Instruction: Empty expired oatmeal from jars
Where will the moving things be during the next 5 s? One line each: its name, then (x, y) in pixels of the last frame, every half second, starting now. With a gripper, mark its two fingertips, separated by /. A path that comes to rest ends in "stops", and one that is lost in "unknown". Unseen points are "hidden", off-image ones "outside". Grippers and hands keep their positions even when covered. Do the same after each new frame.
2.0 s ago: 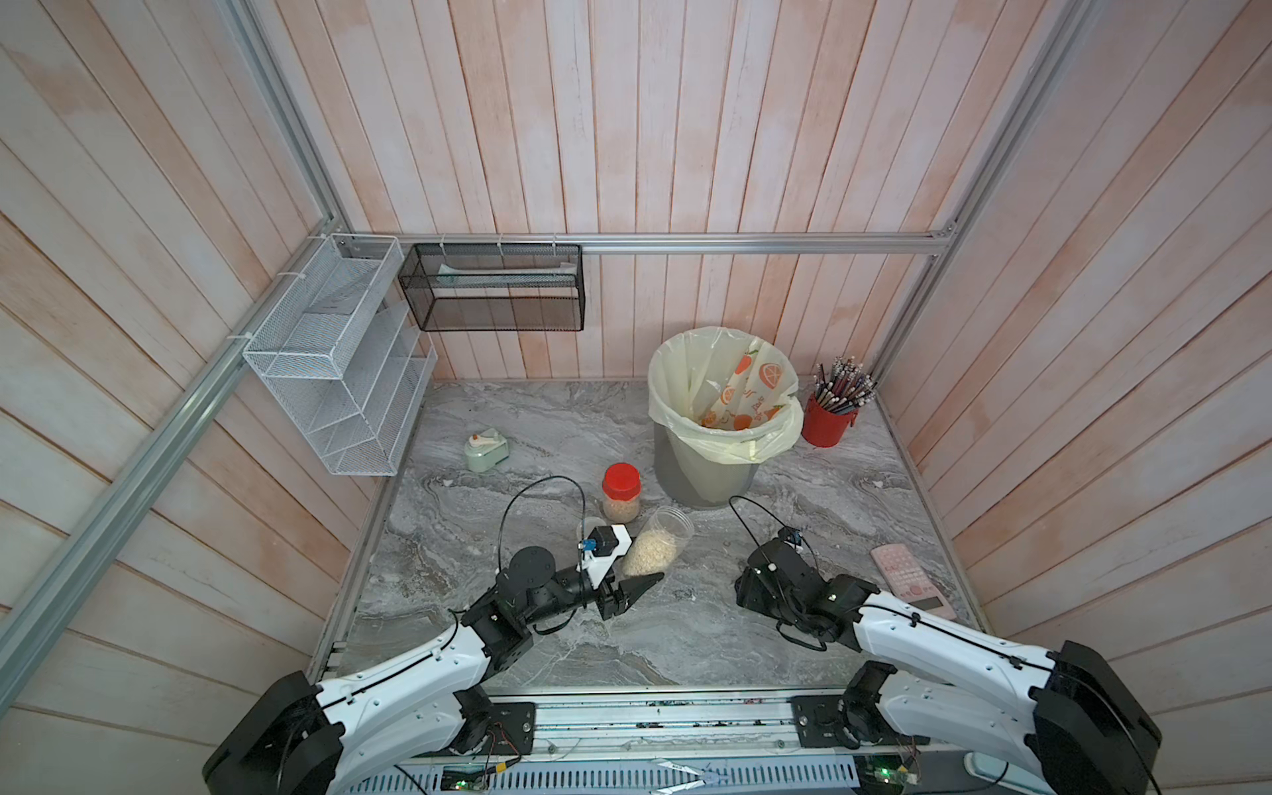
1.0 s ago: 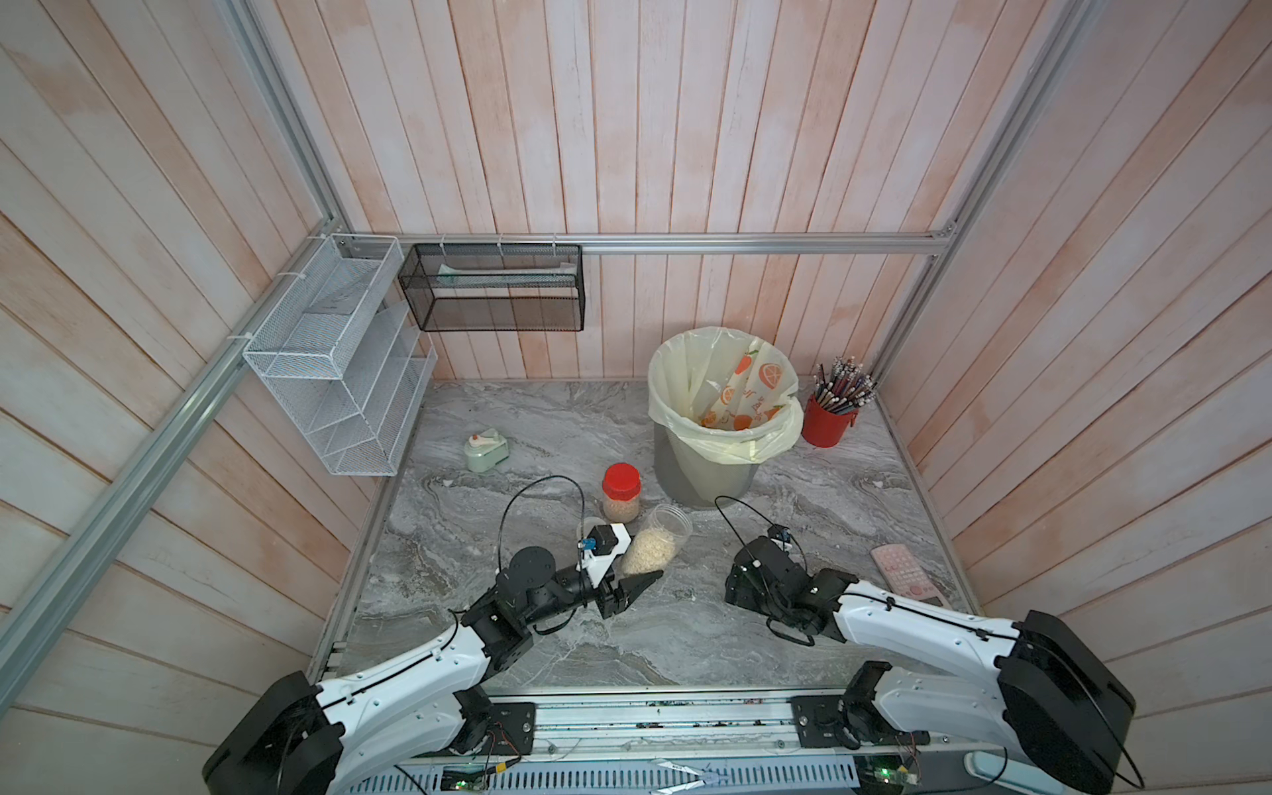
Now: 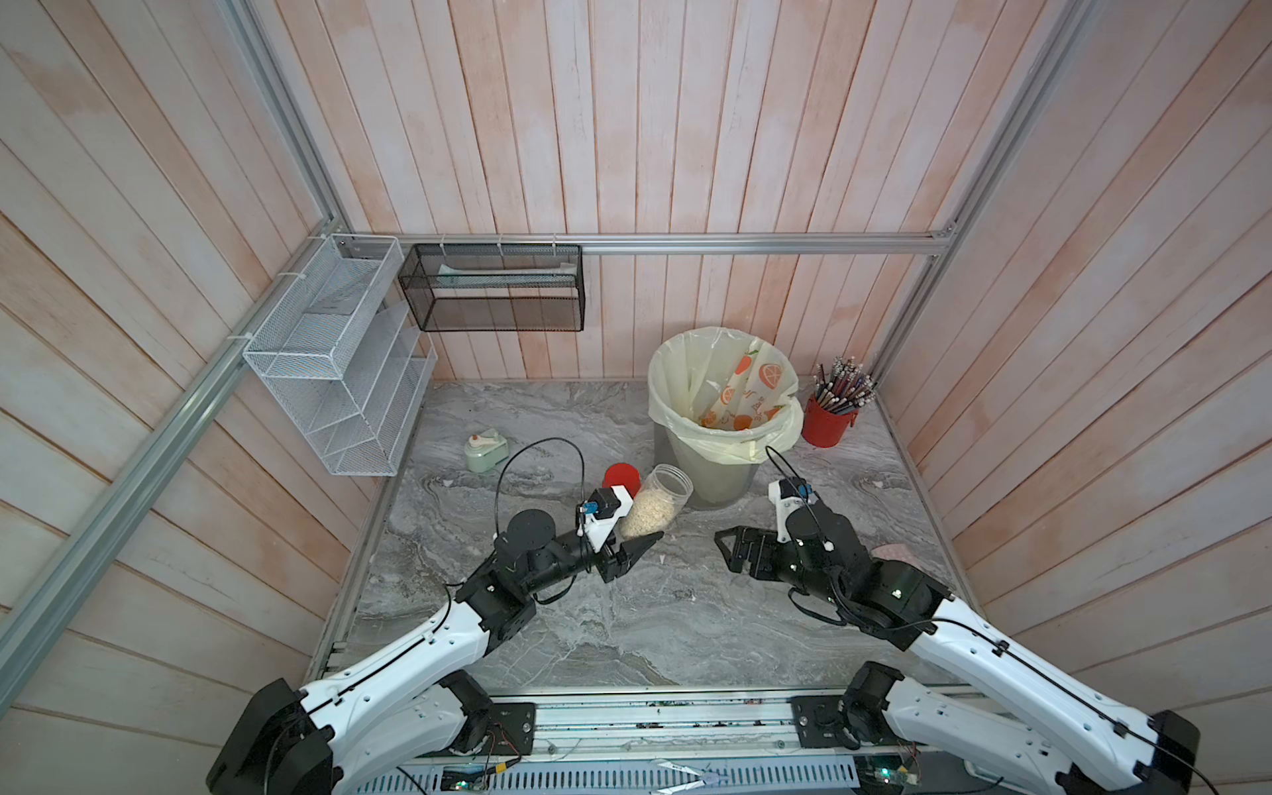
large clear oatmeal jar: (654, 503) (662, 461) (676, 407) (684, 384) (684, 372) (685, 365) (687, 360) (688, 356) stops
robot's left gripper: (643, 504)/(662, 533) (651, 460)/(670, 490) (660, 409)/(678, 438) (672, 384)/(688, 412) (676, 366)/(690, 393) (678, 366)/(692, 392) (678, 365)/(692, 390) (679, 346)/(697, 377) (674, 340)/(702, 380) (664, 359)/(697, 380) (658, 389)/(689, 381)
robot's right gripper: (718, 536)/(761, 542) (722, 485)/(755, 486) (730, 425)/(757, 428) (702, 396)/(730, 395) (686, 356)/(713, 356) (679, 348)/(702, 350) (679, 344)/(696, 347) (689, 322)/(703, 329) (699, 317)/(711, 327) (706, 330)/(717, 344) (709, 330)/(718, 345)

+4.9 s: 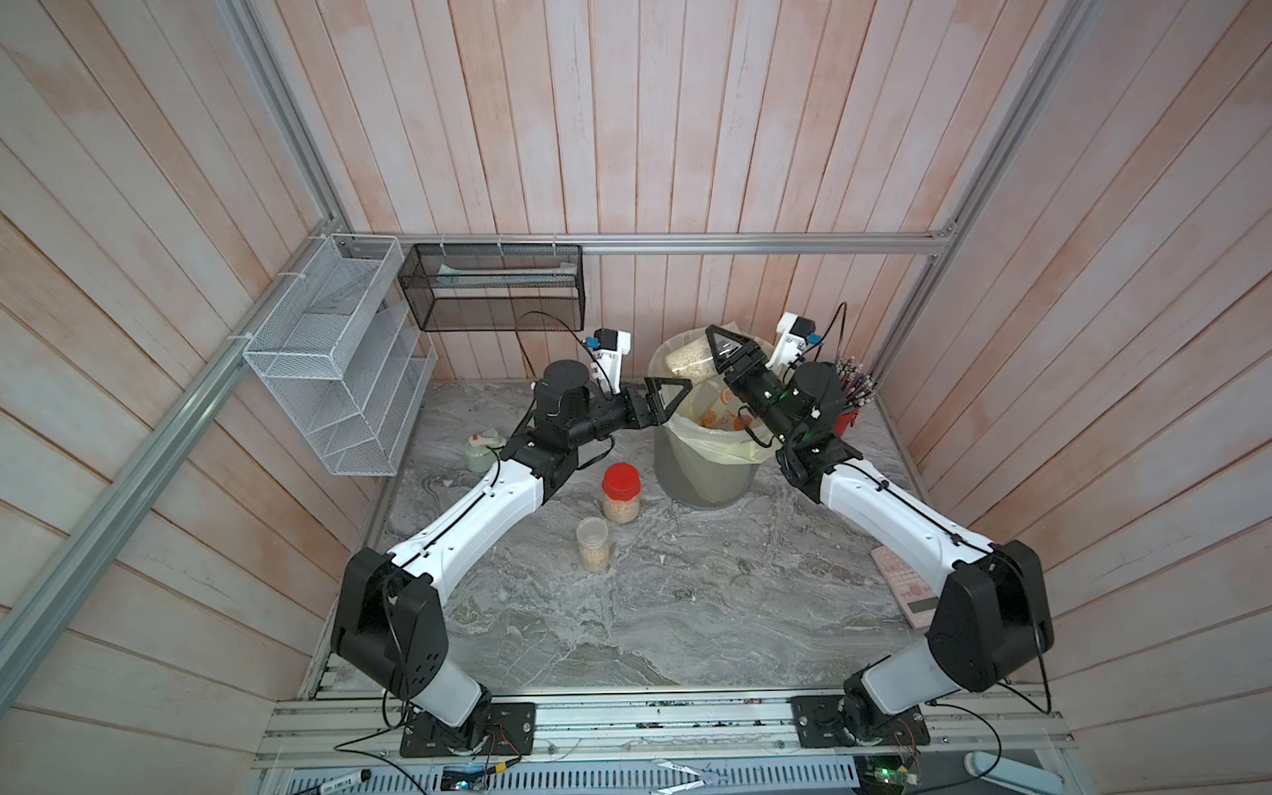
robot's left gripper: (659, 388)/(691, 385) (656, 394)/(679, 369) (662, 396)/(674, 359) (665, 387)/(672, 348) (678, 379)/(681, 336) (677, 378)/(677, 333) (681, 376)/(680, 335) (681, 368)/(680, 339) (681, 367)/(679, 338) (671, 359)/(669, 332) (668, 344)/(667, 317)
robot's right gripper: (709, 329)/(719, 343) (708, 330)/(714, 347) (704, 331)/(708, 348) (706, 333)/(708, 352) (705, 332)/(707, 348) (704, 335)/(706, 352) (703, 337)/(705, 353) (705, 336)/(706, 352) (705, 336)/(706, 353) (694, 341)/(697, 362) (704, 348)/(708, 370)

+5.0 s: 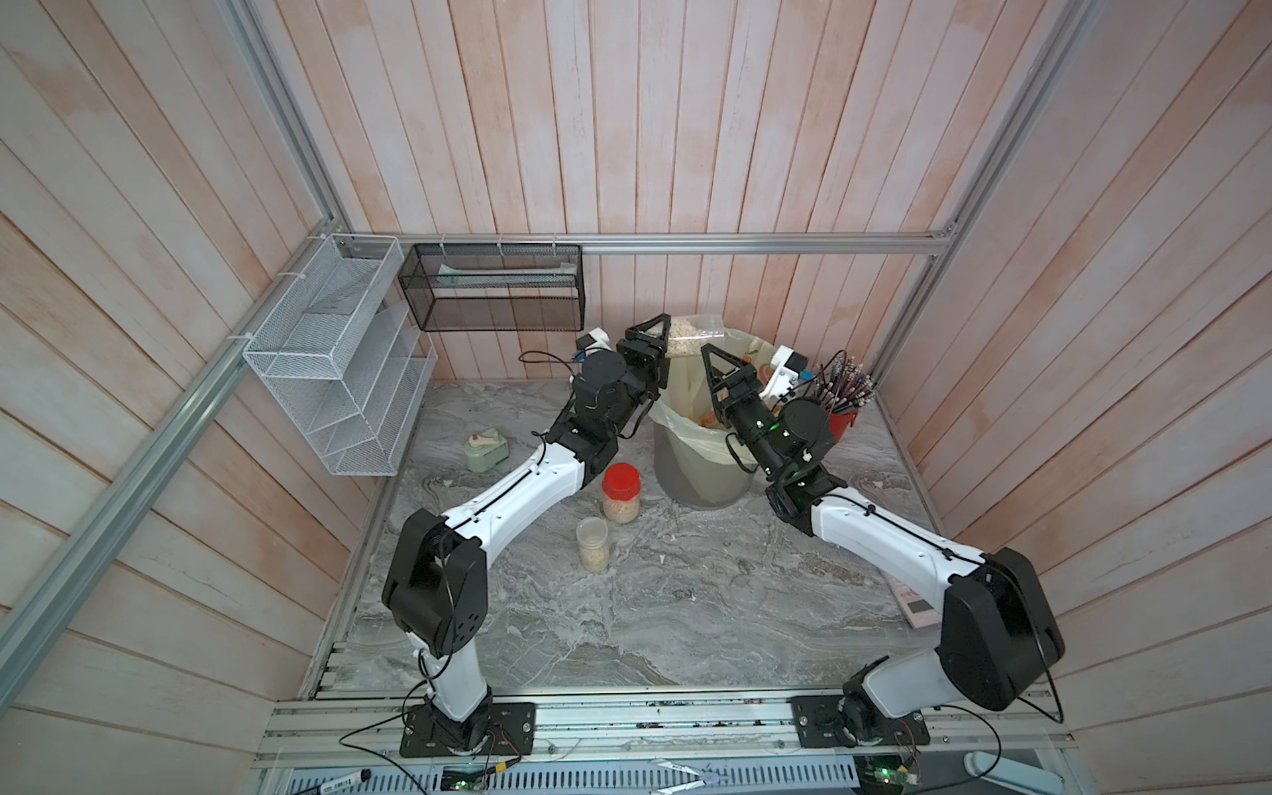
large clear oatmeal jar: (688, 334) (686, 332) (686, 332) (688, 337) (694, 346) (705, 354) (713, 361) (715, 364) (714, 372) stops
robot's left gripper: (668, 344)/(667, 317) (661, 339)/(664, 313) (661, 338)/(665, 314) (661, 337)/(670, 313) (665, 341)/(682, 321) (681, 334)/(705, 321) (692, 342)/(721, 337) (699, 332)/(731, 337) (700, 346)/(731, 358) stops
robot's right gripper: (704, 348)/(708, 370) (712, 360)/(719, 382) (703, 353)/(719, 368) (716, 366)/(738, 370) (756, 366)/(779, 369) (781, 386)/(806, 389) (800, 419)/(826, 427) (799, 438)/(824, 448) (797, 443)/(820, 453) stops

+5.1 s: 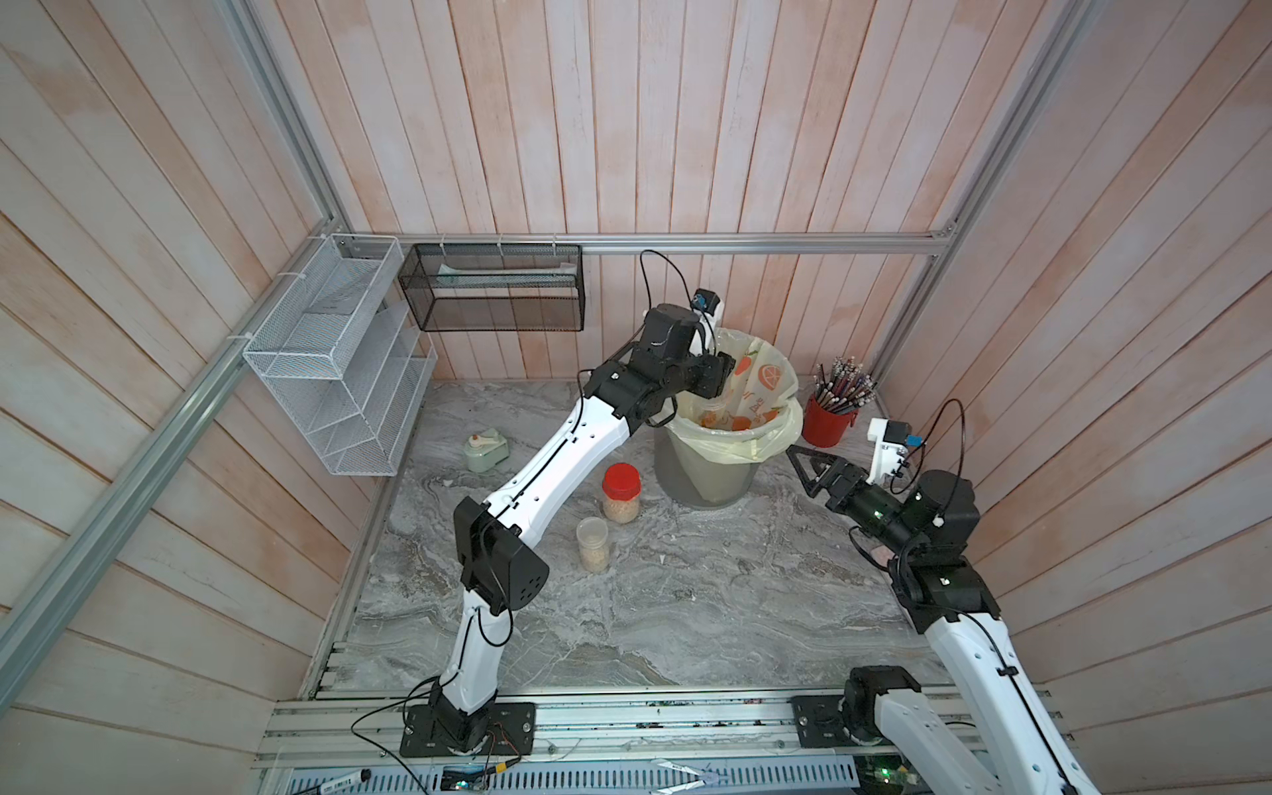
large clear oatmeal jar: (712, 378) (704, 364) (708, 360) (706, 347) (706, 359) (702, 370) (702, 374) (702, 376) (704, 394) (706, 411) (713, 461)
robot's left gripper: (701, 351)/(732, 362) (683, 336)/(714, 339) (687, 345)/(715, 338) (671, 335)/(686, 317) (680, 355)/(686, 333) (684, 371)/(687, 349) (686, 377)/(687, 356) (681, 380)/(682, 359) (666, 397)/(668, 369) (612, 431)/(615, 404) (581, 456)/(598, 431)
robot's right gripper: (791, 448)/(813, 459) (785, 445)/(807, 455) (776, 431)/(793, 439) (741, 401)/(748, 415) (719, 374)/(725, 388) (710, 358)/(713, 373) (706, 351)/(707, 365) (700, 355)/(701, 365) (699, 362)/(702, 372) (716, 388)/(724, 396) (724, 437)/(737, 445)

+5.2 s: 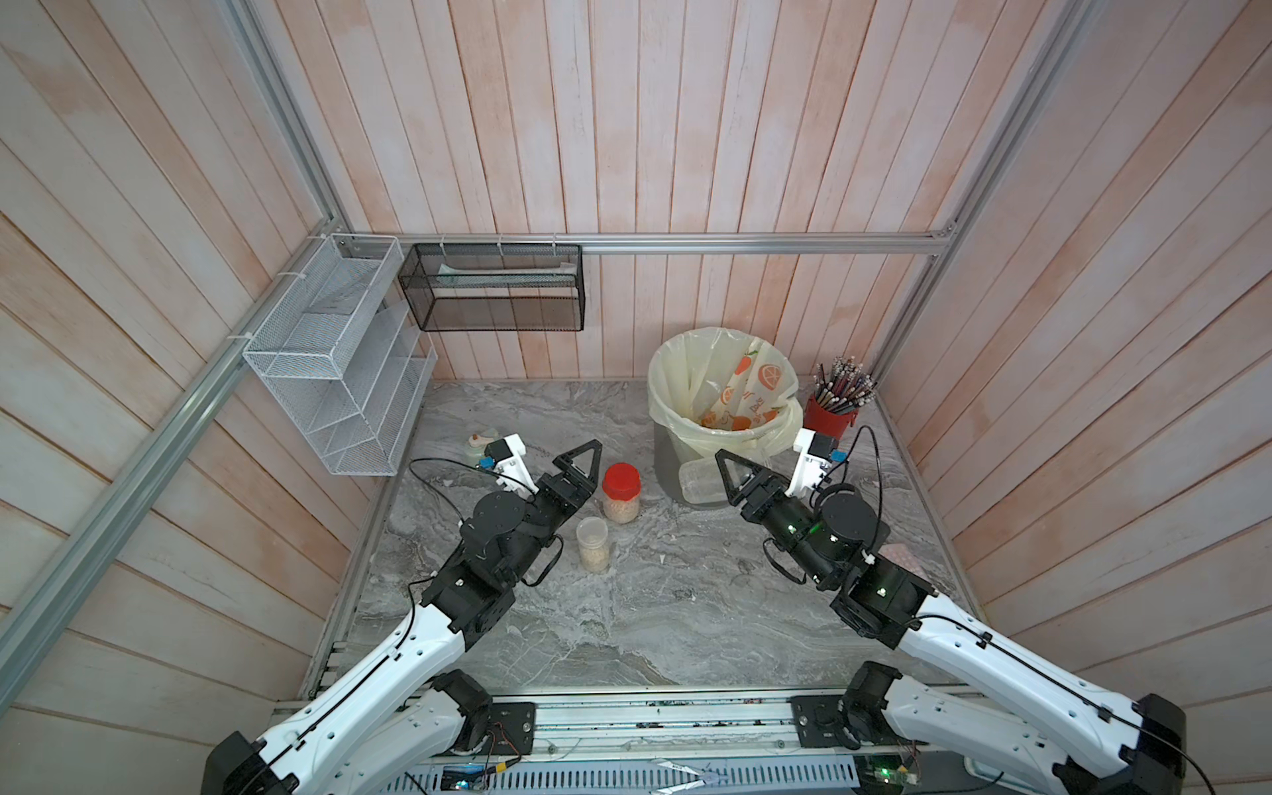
large clear oatmeal jar: (715, 481) (729, 523) (727, 539) (725, 541) hidden hidden hidden hidden hidden (725, 539) (725, 539)
robot's left gripper: (576, 468)/(599, 444) (564, 486)/(592, 465) (559, 502)/(595, 485) (564, 507)/(604, 493) (570, 513)/(611, 501) (567, 510)/(610, 504) (558, 507)/(602, 504) (544, 510)/(591, 507) (524, 514)/(573, 508) (510, 540)/(557, 529) (505, 555)/(550, 540)
robot's right gripper: (720, 453)/(737, 460) (729, 503)/(752, 510) (719, 530)/(748, 533) (710, 534)/(741, 534) (704, 536)/(735, 533) (697, 540)/(737, 536) (687, 537)/(736, 532) (682, 509)/(734, 504) (638, 510)/(685, 495) (612, 540)/(653, 517) (586, 549)/(625, 521)

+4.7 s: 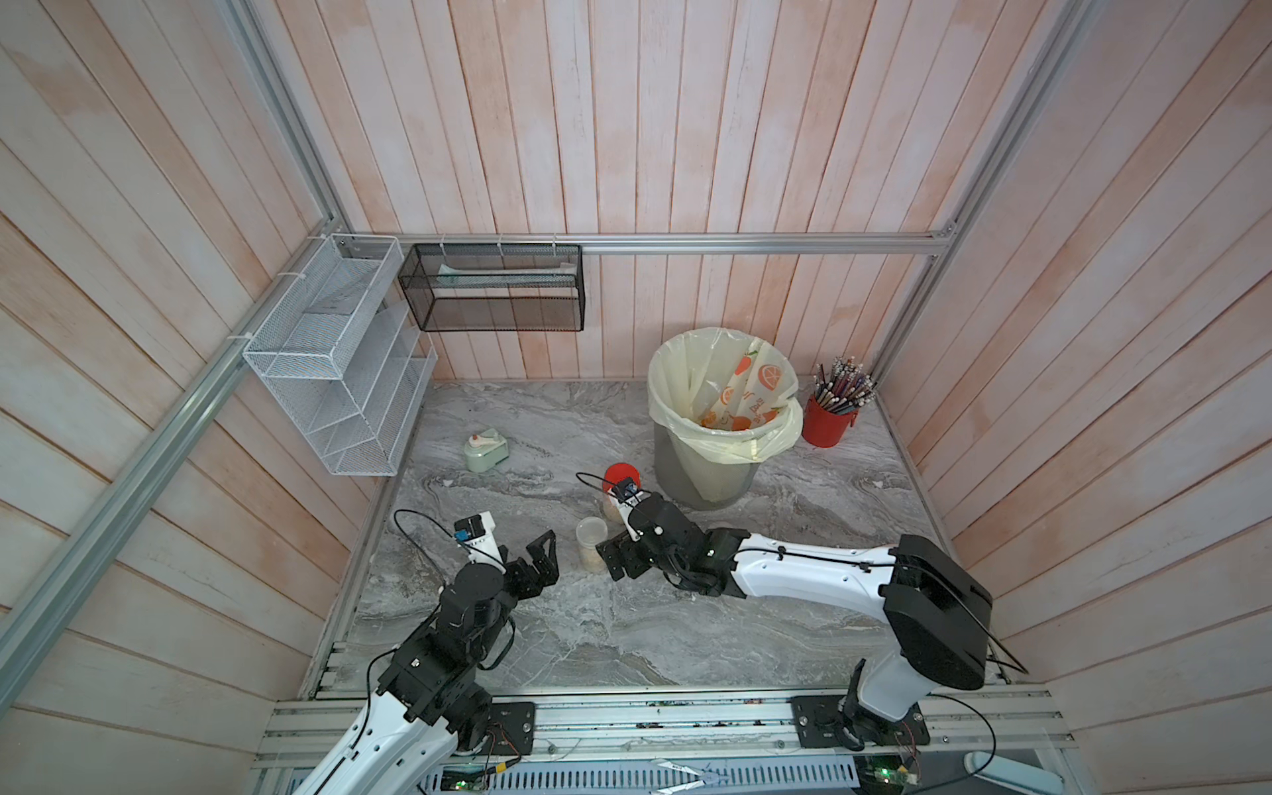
small clear oatmeal jar: (594, 545) (594, 545) (594, 545) (594, 545) (594, 538) (621, 527) (640, 520) (654, 515) stops
robot's left gripper: (507, 548)/(553, 535) (505, 558)/(549, 542) (505, 557)/(549, 542) (505, 556)/(549, 541) (512, 548)/(556, 537) (549, 531)/(592, 537) (581, 521)/(622, 547) (609, 520)/(648, 555) (627, 514)/(661, 549) (639, 515)/(667, 546) (645, 516)/(667, 542)
robot's right gripper: (598, 547)/(638, 521) (578, 546)/(615, 519) (576, 544)/(607, 521) (578, 541)/(600, 525) (580, 538)/(602, 522) (607, 523)/(630, 509) (646, 504)/(670, 496) stops

